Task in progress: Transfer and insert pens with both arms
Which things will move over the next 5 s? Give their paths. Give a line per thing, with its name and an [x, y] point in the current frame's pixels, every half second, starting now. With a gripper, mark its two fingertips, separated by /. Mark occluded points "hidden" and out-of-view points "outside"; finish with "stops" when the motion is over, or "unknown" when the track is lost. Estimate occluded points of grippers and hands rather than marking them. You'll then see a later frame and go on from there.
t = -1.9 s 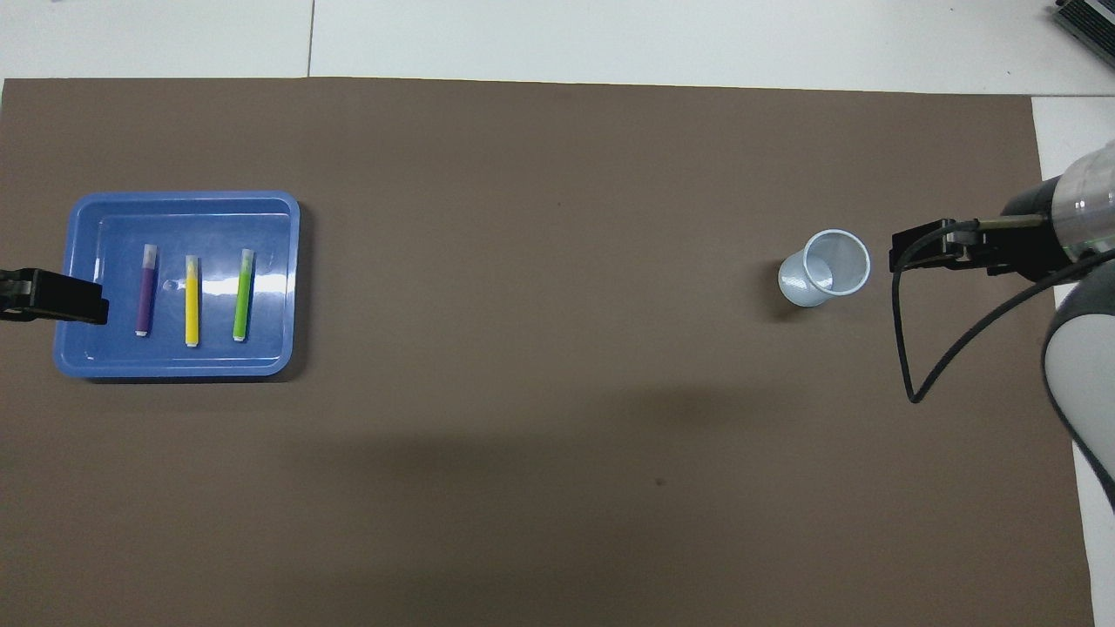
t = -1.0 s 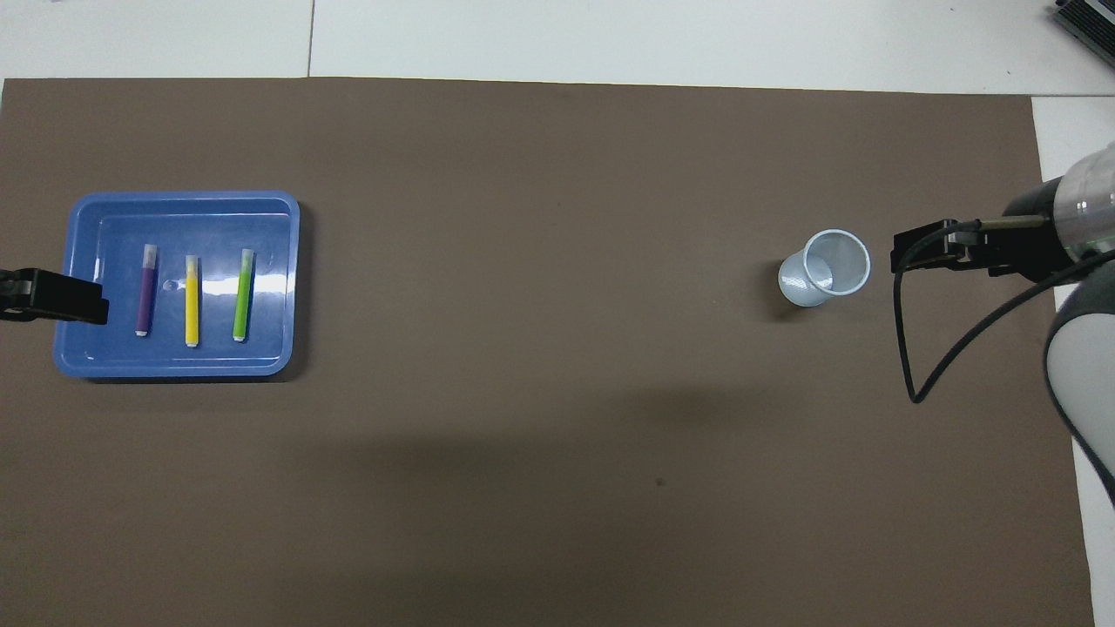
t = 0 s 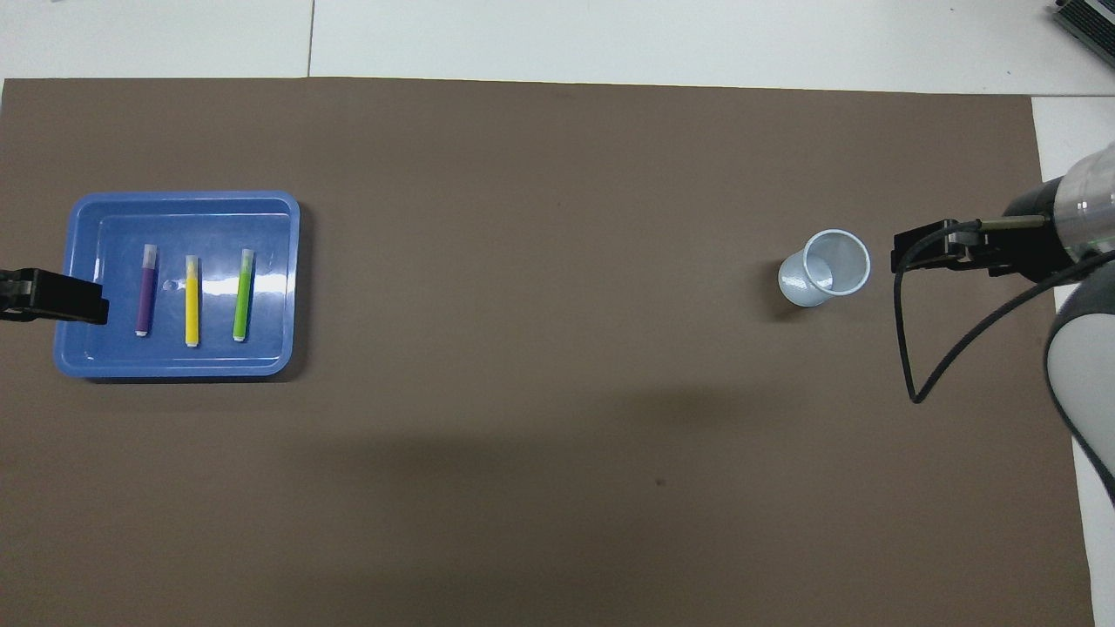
robot's left gripper: [93, 310]/outside [93, 310]/outside [93, 310]/outside [93, 310]/outside [92, 309]/outside outside [90, 277]/[8, 287] [133, 248]/[73, 252] [166, 272]/[123, 274] [154, 279]/[139, 280] [139, 283]/[128, 284]

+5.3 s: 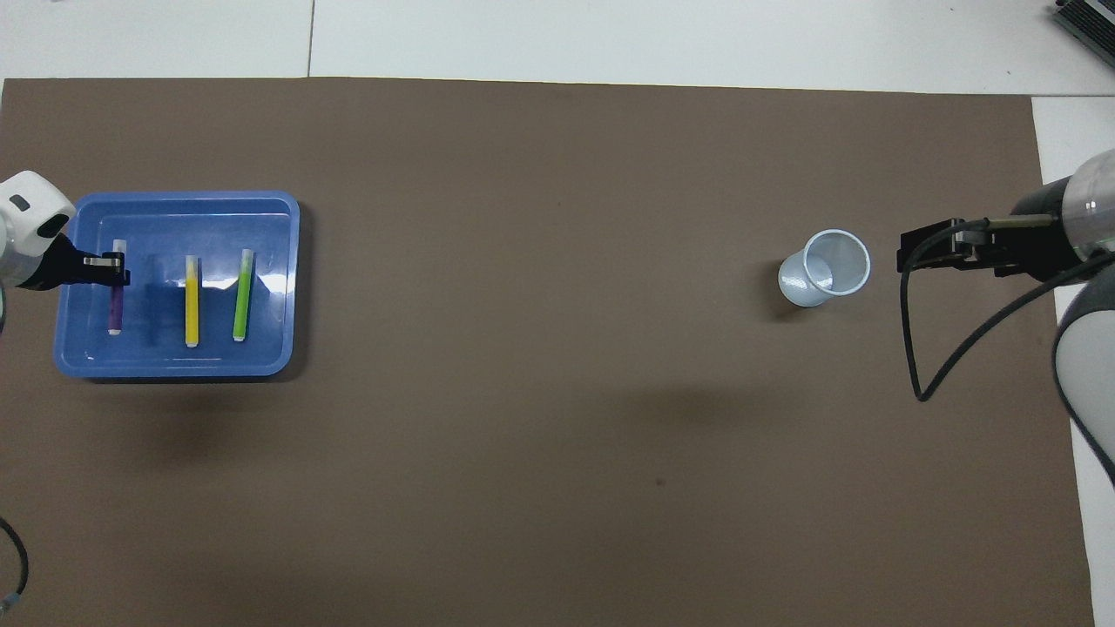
purple pen: [117, 287] [161, 294] [228, 294] [308, 265] [386, 228] [443, 205] [479, 199] [506, 203] [506, 200] stops
robot's left gripper: [121, 275]/[109, 276] [155, 284]/[145, 289] [237, 272]/[229, 281] [335, 245]/[330, 256] [397, 207]/[397, 220] [447, 189]/[449, 202] [484, 186]/[486, 199] [503, 193]/[505, 206] [499, 187]/[501, 200] [500, 186]/[504, 206] [482, 181]/[494, 251]
robot's right gripper: [997, 265]/[906, 261] [985, 269]/[895, 265] [910, 240]/[832, 229] [804, 221]/[736, 194] [666, 230]/[607, 185] [601, 224]/[548, 186] [561, 215]/[513, 184] [547, 196]/[511, 174] [540, 186]/[528, 179] stops

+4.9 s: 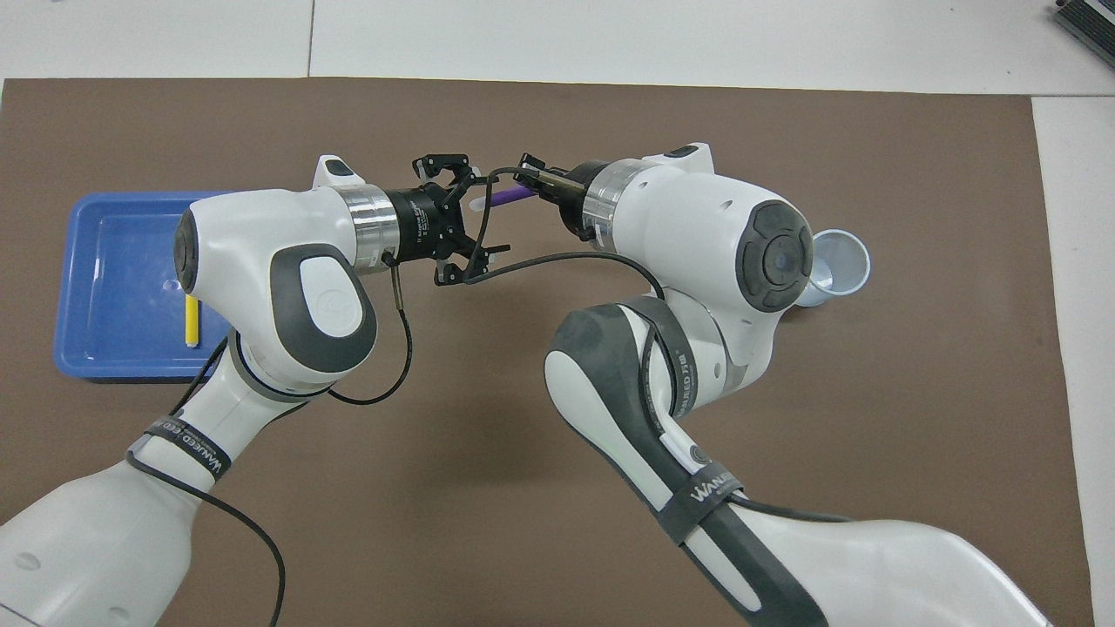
purple pen: [507, 197] [539, 203] [654, 210] [737, 225] [818, 240] [839, 253] [821, 257] [819, 253] [815, 257] [814, 261] hidden
robot's left gripper: [489, 178]/[500, 242] [451, 223]/[456, 289] [388, 260]/[374, 316] [327, 268]/[289, 309] [227, 248]/[169, 262] [189, 251]/[145, 250] [201, 251]/[158, 248] [186, 243]/[143, 233] [185, 241]/[137, 228] [187, 251]/[145, 240] [167, 251]/[166, 251]
robot's right gripper: [539, 183]/[527, 177] [563, 187]/[551, 182] [675, 186]/[660, 185] [824, 172]/[810, 175] [879, 205]/[865, 209] [871, 225]/[858, 229] [893, 220]/[842, 236] [902, 217]/[835, 238] [877, 221]/[806, 226] [786, 246]/[719, 233] [698, 261]/[631, 233]

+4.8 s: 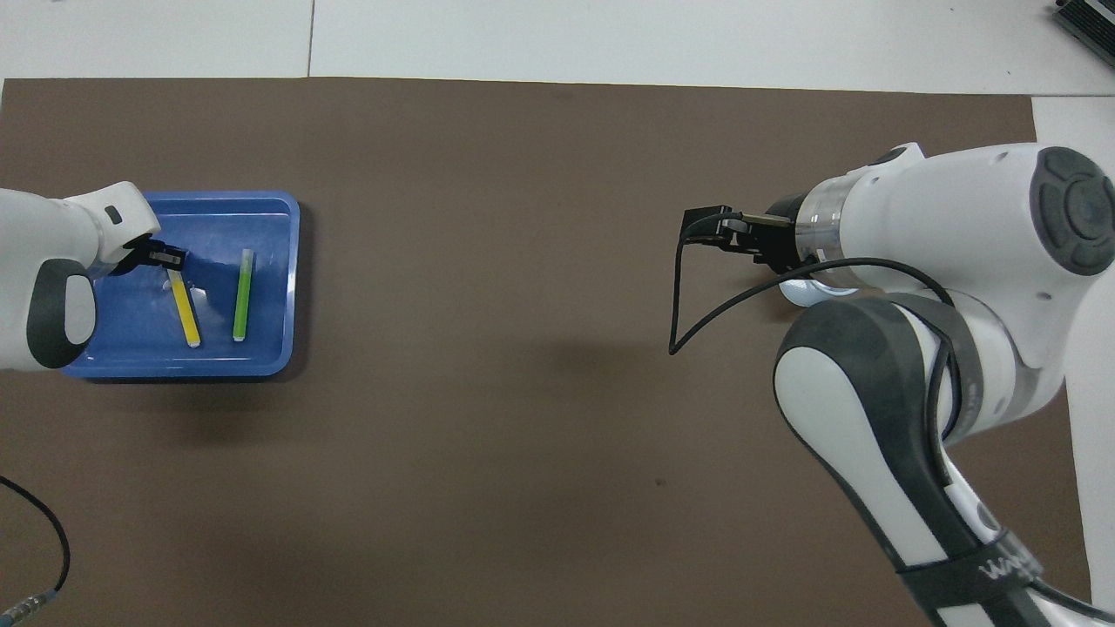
yellow pen: [183, 305] [184, 312] [185, 317] [185, 317] [173, 321] [151, 318] [226, 292] [332, 259] [437, 226] [482, 204] [513, 213]
robot's left gripper: [174, 252]/[157, 248] [175, 264]/[174, 263] [181, 258]/[151, 258] [187, 271]/[128, 274] [180, 294]/[162, 295] [163, 295]/[151, 296] [239, 277]/[229, 284] [356, 237]/[352, 250] [475, 203]/[476, 217] [488, 196]/[489, 210] [509, 204]/[510, 218]
robot's right gripper: [738, 254]/[671, 233] [667, 259]/[601, 228] [668, 257]/[603, 227] [668, 257]/[603, 227] [668, 257]/[603, 227] [668, 257]/[603, 227] [669, 257]/[604, 227] [669, 258]/[604, 227] [617, 258]/[561, 213] [593, 250]/[540, 210] [585, 219]/[542, 190]

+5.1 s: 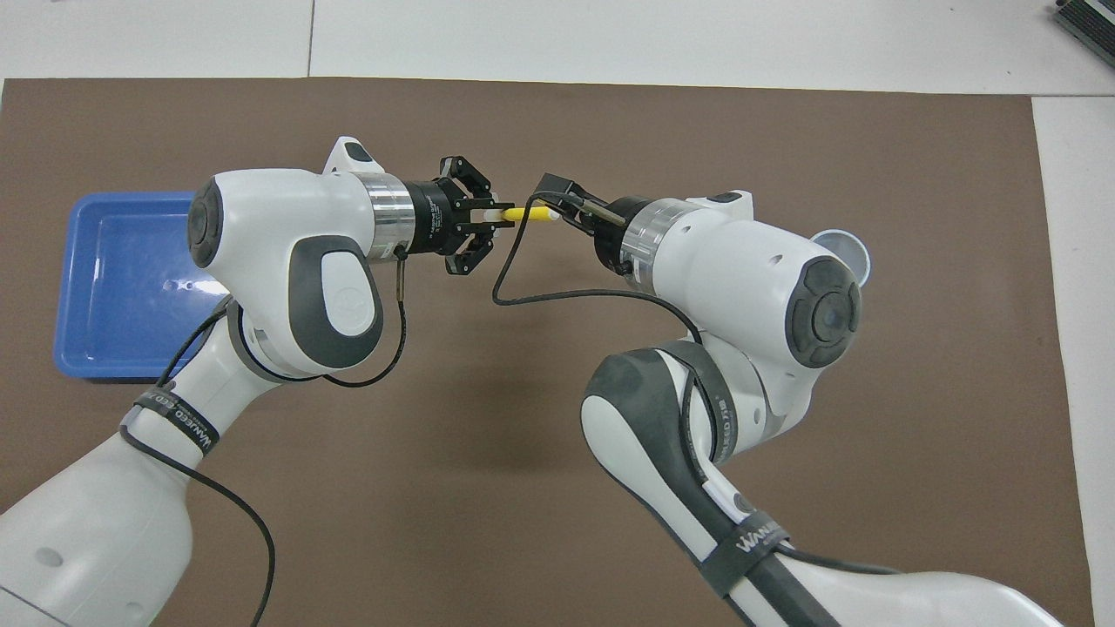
yellow pen: [519, 214] [521, 216] [521, 216] [528, 212] [558, 215] [643, 227] [801, 232] [871, 249] [859, 266] [846, 275] [836, 282]
robot's left gripper: [509, 204]/[510, 218] [509, 204]/[510, 218] [507, 201]/[507, 215] [507, 197]/[508, 222] [478, 207]/[467, 273] [367, 241]/[321, 283] [280, 248]/[215, 253] [218, 258]/[162, 247] [246, 278]/[196, 266] [247, 281]/[228, 277] [223, 274]/[212, 272]
robot's right gripper: [582, 215]/[541, 188] [564, 217]/[531, 196] [550, 217]/[534, 207] [546, 215]/[535, 208] [579, 217]/[567, 212] [744, 228]/[730, 228] [841, 224]/[825, 227] [899, 226]/[884, 230] [885, 250]/[871, 252] [867, 264]/[853, 266] [864, 261]/[834, 266]

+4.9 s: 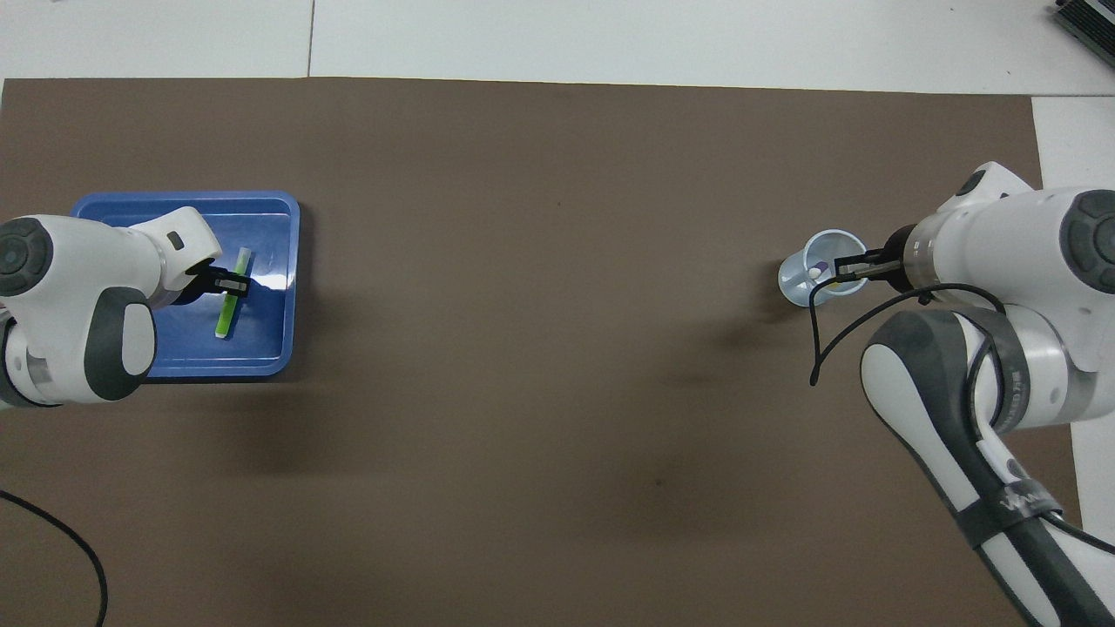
yellow pen: [836, 282] hidden hidden hidden hidden hidden [838, 260] stops
green pen: [232, 293] [255, 294] [279, 295] [313, 289] [380, 261] [448, 232] [496, 221] [509, 225] [506, 223] [504, 221] [528, 223]
robot's left gripper: [236, 277]/[225, 275] [161, 257]/[149, 256] [258, 277]/[248, 283] [342, 259]/[336, 270] [420, 219]/[419, 232] [463, 209]/[465, 221] [497, 213]/[499, 225] [498, 212]/[499, 225] [497, 212]/[499, 225] [492, 208]/[494, 221] [489, 195]/[497, 249]
robot's right gripper: [863, 263]/[845, 266] [869, 250]/[800, 261] [809, 251]/[741, 249] [702, 244]/[642, 218] [637, 231]/[593, 181] [587, 230]/[547, 173] [546, 231]/[513, 188] [538, 222]/[515, 193] [533, 225]/[511, 199] [523, 222]/[514, 212] [549, 223]/[540, 215]

